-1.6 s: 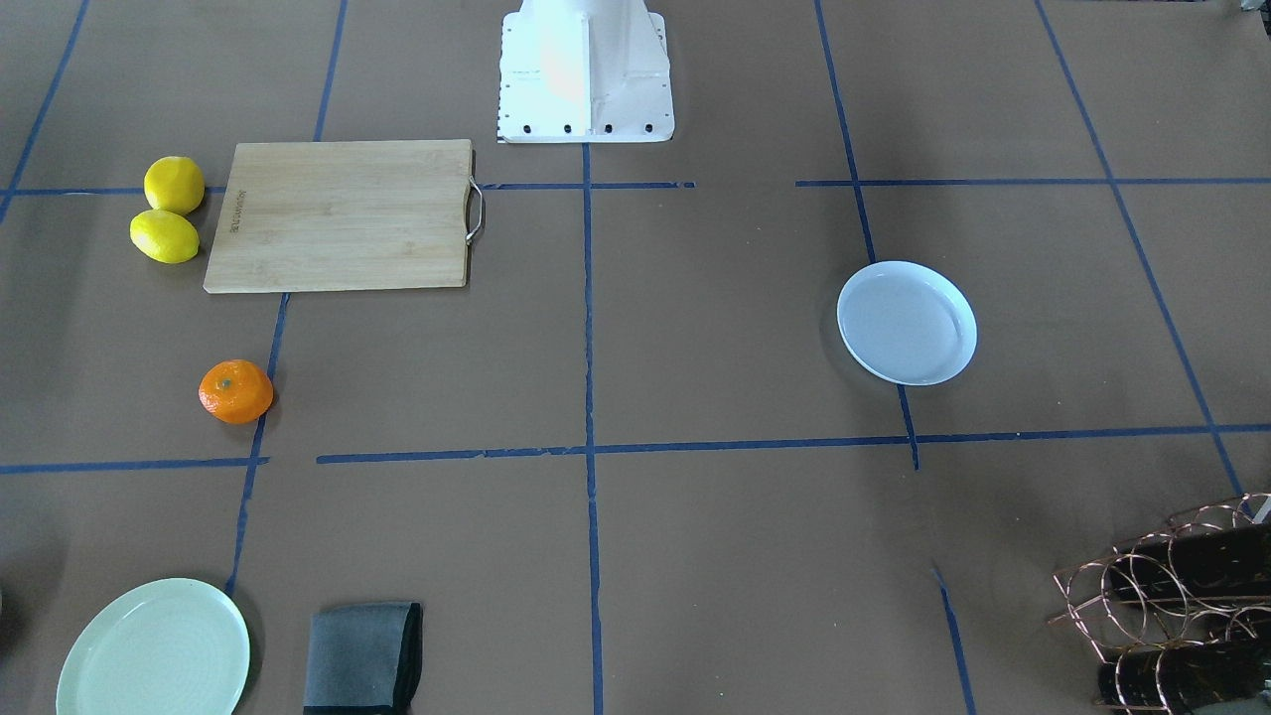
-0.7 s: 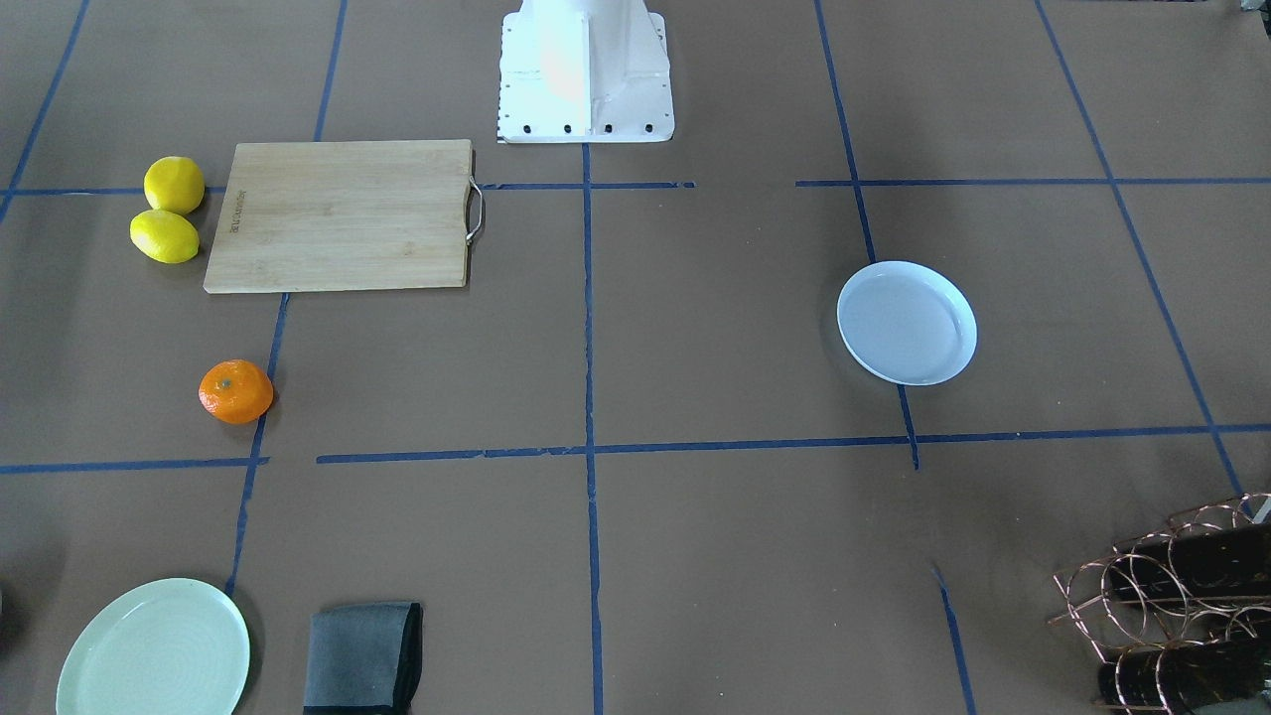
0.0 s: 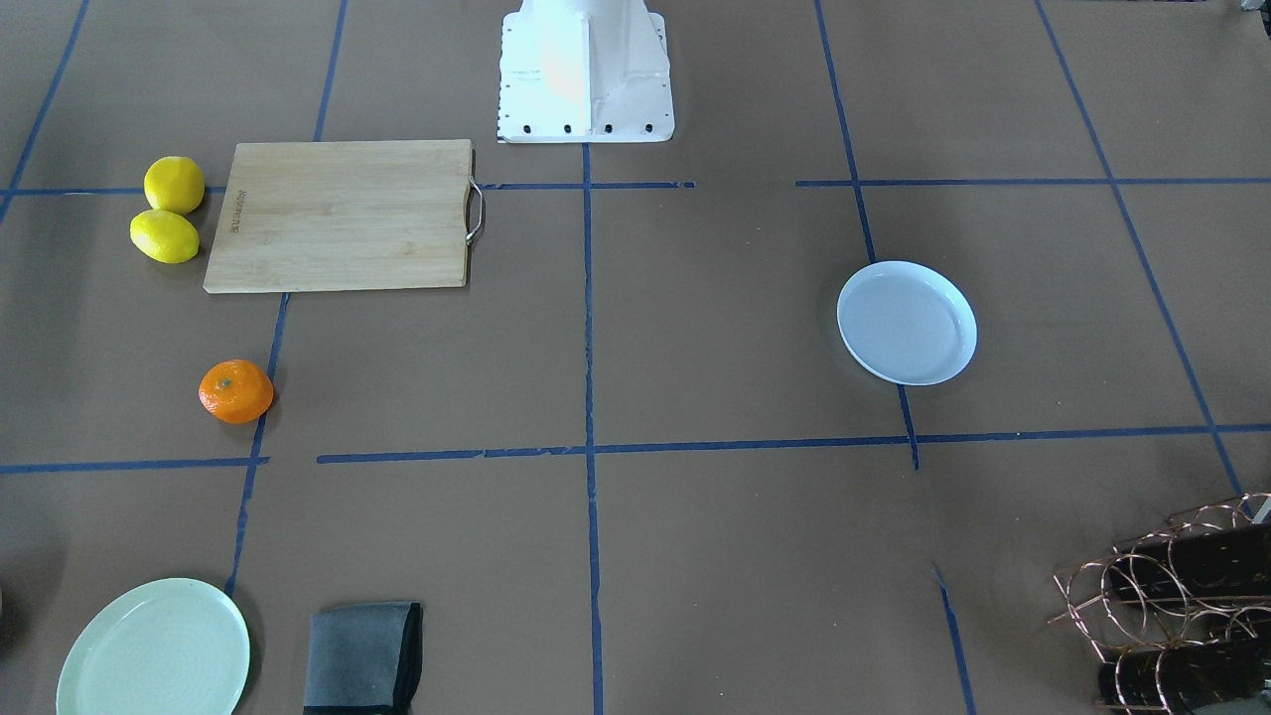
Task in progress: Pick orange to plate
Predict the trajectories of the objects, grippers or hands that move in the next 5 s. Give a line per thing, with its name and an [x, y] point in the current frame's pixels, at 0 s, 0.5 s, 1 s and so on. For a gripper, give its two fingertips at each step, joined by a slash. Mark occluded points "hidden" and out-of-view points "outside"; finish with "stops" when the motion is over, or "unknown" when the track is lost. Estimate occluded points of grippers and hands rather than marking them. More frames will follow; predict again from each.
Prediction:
pale blue plate: [908, 322] [908, 322] [908, 322] [908, 322] [908, 322] [907, 322] [904, 331] [800, 350] [692, 368] [604, 382] [597, 377]
robot's left gripper: outside outside/[1234, 283] [1131, 311]/[1064, 292] [1023, 320]/[975, 318] [984, 331]/[952, 333] [969, 334]/[948, 335] [951, 331]/[949, 331] [876, 344]/[875, 344] [721, 370]/[720, 371] [665, 368]/[663, 369] [652, 357]/[648, 357]

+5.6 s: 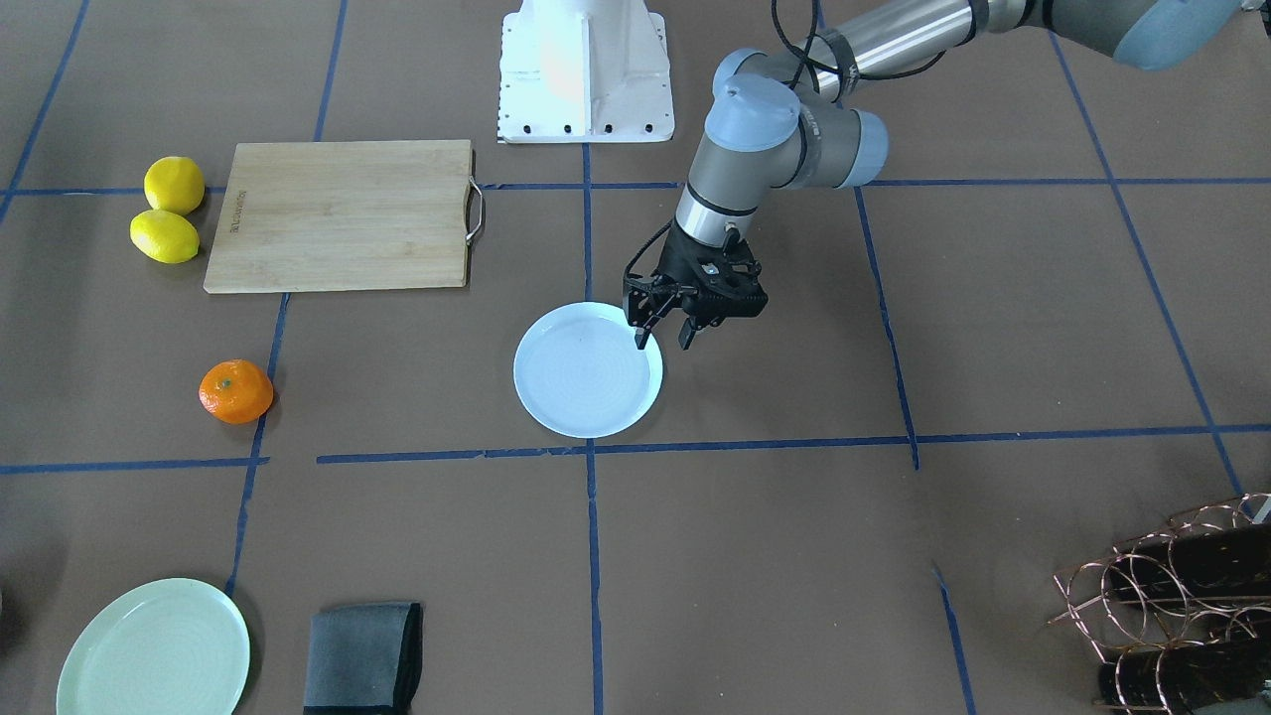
orange: [236, 391] [236, 391] [236, 391] [236, 391] [236, 391] [236, 391] [236, 391] [236, 391] [330, 392] [439, 393] [521, 389]
robot's left gripper: [726, 341]/[672, 334] [1018, 350]/[936, 329] outside/[1224, 307] outside outside stops
robot's right gripper: outside outside outside outside [102, 334]/[11, 355] [253, 358]/[173, 375] [272, 377]/[193, 392] [273, 384]/[196, 398] [289, 393]/[228, 405] [431, 392]/[369, 400] [573, 389]/[514, 390]

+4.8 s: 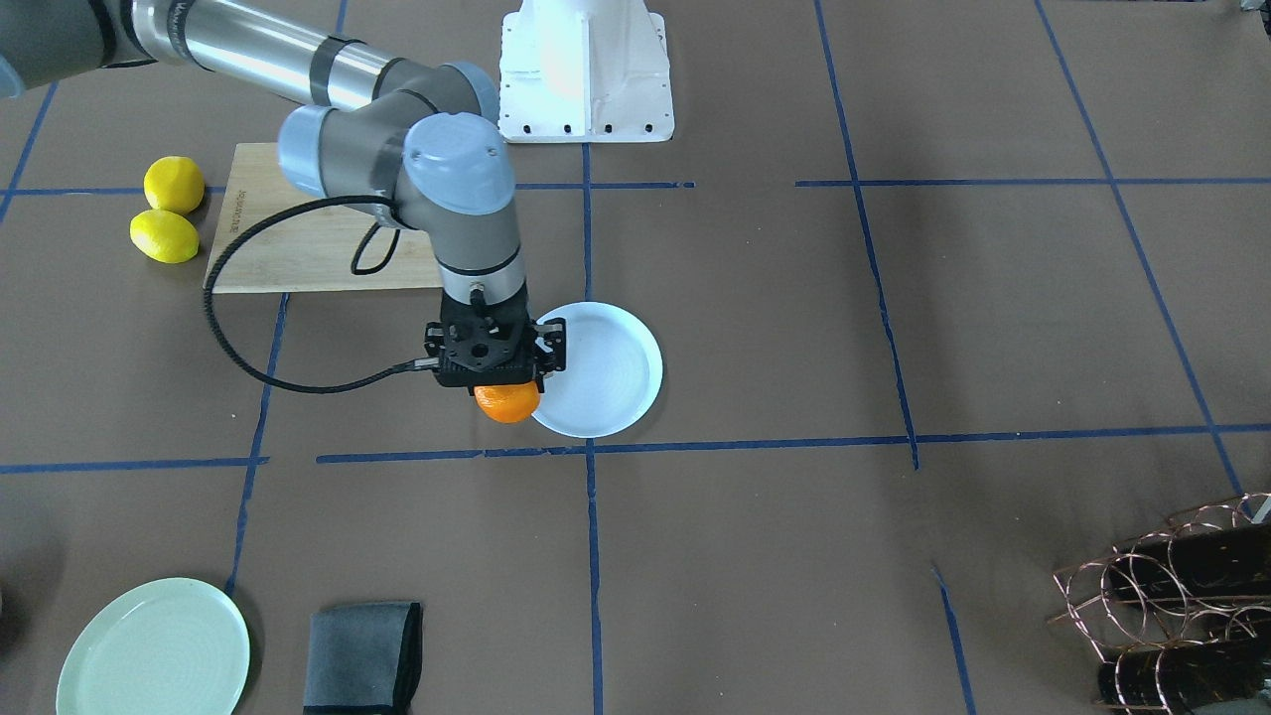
orange: [506, 393] [546, 381] [582, 369] stops
robot's right gripper: [531, 391]/[470, 394] [599, 381]/[543, 380] [613, 370]/[558, 369] [631, 366]/[560, 366] [513, 389]/[430, 397] [146, 368]/[33, 404] outside outside outside outside outside

